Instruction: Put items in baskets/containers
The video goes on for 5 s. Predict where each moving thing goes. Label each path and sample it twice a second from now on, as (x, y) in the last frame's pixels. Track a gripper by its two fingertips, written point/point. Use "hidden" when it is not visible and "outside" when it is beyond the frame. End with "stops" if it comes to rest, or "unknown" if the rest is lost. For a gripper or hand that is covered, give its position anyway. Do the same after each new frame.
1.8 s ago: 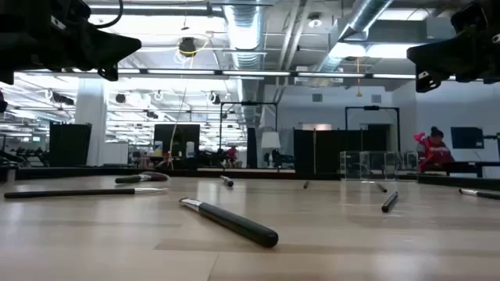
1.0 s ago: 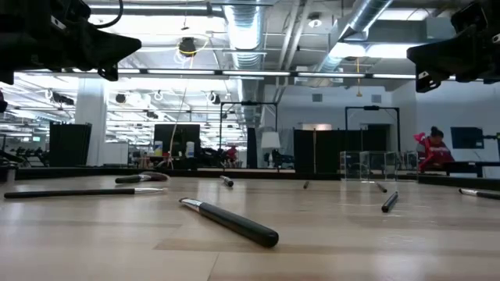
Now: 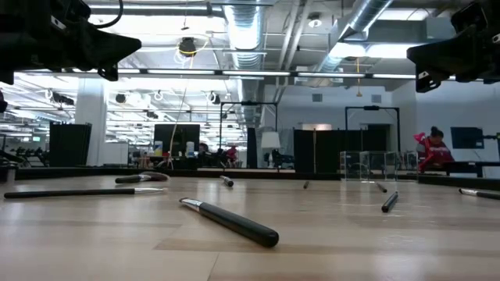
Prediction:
robot's left gripper: (141, 45)/(140, 45) (141, 45)/(140, 45) (141, 45)/(140, 44) (139, 28)/(139, 27) (145, 32)/(145, 32) (176, 56)/(176, 54) (183, 69)/(186, 63) (186, 58)/(188, 52) (186, 51)/(188, 45) stops
robot's right gripper: (406, 54)/(406, 54) (406, 54)/(406, 54) (406, 54)/(406, 54) (405, 40)/(405, 40) (390, 54)/(390, 54) (375, 75)/(375, 80) (385, 115)/(389, 118) (452, 160)/(461, 161) (480, 184)/(490, 183) (474, 191)/(485, 190) (475, 195)/(484, 193)

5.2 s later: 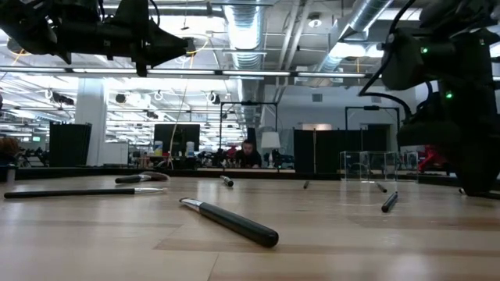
thin black makeup brush: (484, 194) (480, 194) (457, 167) (430, 136) (407, 115) (385, 93) (360, 85) (353, 91) (361, 109) (364, 118) (372, 124)
robot's right gripper: (482, 203)/(491, 202) (490, 204)/(491, 203) (465, 173)/(466, 173) (398, 115)/(399, 115) (400, 81)/(401, 80) (381, 71)/(382, 71) (351, 77)/(352, 77) (349, 76)/(349, 76) (362, 92)/(362, 92) (360, 103)/(360, 103) (371, 109)/(371, 109)

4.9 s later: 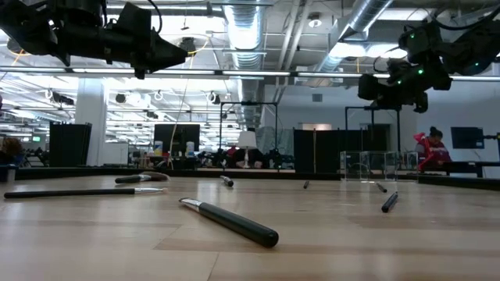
thin black makeup brush: (373, 124) (370, 126) (369, 138) (368, 151) (365, 156) stops
thin black makeup brush: (381, 187) (381, 187) (381, 187) (381, 187) (381, 187) (381, 187) (381, 187) (381, 187) (381, 187) (374, 187) (366, 187)
robot's left gripper: (185, 59)/(187, 55) (185, 59)/(187, 56) (185, 60)/(187, 56) (187, 57)/(188, 53) (187, 56)/(189, 52) (187, 57)/(189, 52) (187, 57)/(189, 52) (189, 55)/(189, 48) (188, 62)/(187, 53) (186, 52)/(183, 41) (186, 51)/(183, 40)
robot's right gripper: (371, 107)/(371, 107) (368, 110)/(369, 110) (363, 129)/(363, 129) (361, 144)/(363, 144) (360, 136)/(364, 136) (355, 123)/(361, 124) (350, 132)/(356, 134) (371, 164)/(378, 165) (383, 184)/(391, 184) (382, 182)/(390, 182) (380, 178)/(386, 178)

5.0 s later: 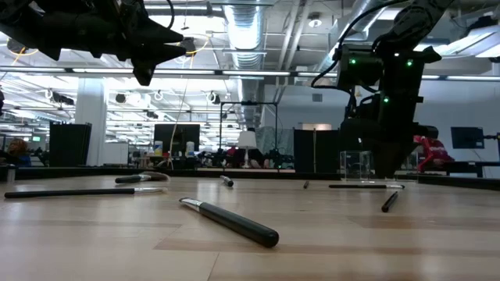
thin black makeup brush: (366, 187) (366, 187) (366, 187) (366, 187) (366, 187) (366, 187) (366, 186) (350, 147) (340, 187) stops
robot's left gripper: (186, 51)/(183, 40) (186, 51)/(183, 40) (186, 51)/(183, 40) (186, 51)/(183, 40) (186, 51)/(183, 40) (186, 50)/(183, 39) (186, 49)/(183, 38) (196, 60)/(194, 48) (230, 80)/(229, 65) (222, 73)/(220, 58) (209, 49)/(207, 35)
robot's right gripper: (380, 178)/(386, 178) (383, 180)/(385, 178) (387, 181)/(385, 179) (388, 183)/(385, 182) (387, 187)/(385, 186) (388, 188)/(386, 187) (395, 193)/(394, 193) (363, 143)/(362, 143) (339, 116)/(339, 116) (351, 143)/(354, 144) (345, 142)/(355, 145)

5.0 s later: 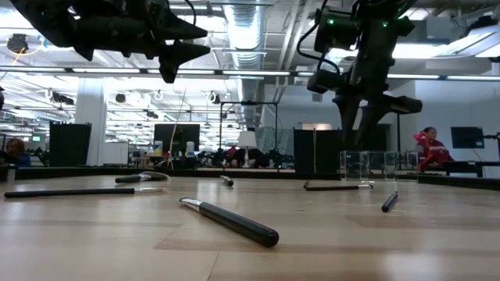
thin black makeup brush: (340, 187) (340, 187) (340, 187) (340, 187) (340, 187) (341, 187) (345, 188) (348, 188) stops
thin black makeup brush: (306, 184) (306, 184) (306, 184) (306, 184) (307, 184) (314, 184) (322, 184) (325, 180) (320, 169) (316, 162) (319, 175)
robot's left gripper: (209, 49)/(207, 35) (204, 40)/(200, 27) (198, 23)/(191, 9) (194, 28)/(186, 13) (195, 31)/(187, 17) stops
robot's right gripper: (345, 142)/(355, 145) (343, 169)/(357, 171) (300, 154)/(311, 158) (298, 168)/(309, 170) (301, 173)/(312, 175) (303, 185)/(310, 186) (312, 188)/(316, 188) (322, 189)/(323, 189) (306, 154)/(306, 154) (326, 109)/(326, 109) (318, 152)/(320, 152)

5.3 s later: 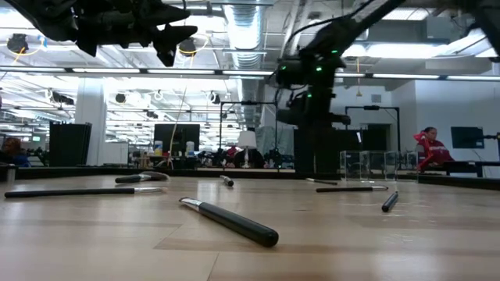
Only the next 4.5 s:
thin black makeup brush: (321, 182) (321, 182) (321, 182) (322, 182) (323, 181) (323, 181) (320, 174) (323, 131) (357, 119) (371, 121)
robot's right gripper: (307, 153)/(312, 153) (312, 170)/(316, 170) (309, 176)/(314, 175) (313, 181)/(318, 180) (318, 188)/(319, 188) (316, 184)/(316, 184) (312, 173)/(312, 173) (310, 122)/(310, 122) (358, 100)/(358, 100) (366, 104)/(366, 104)

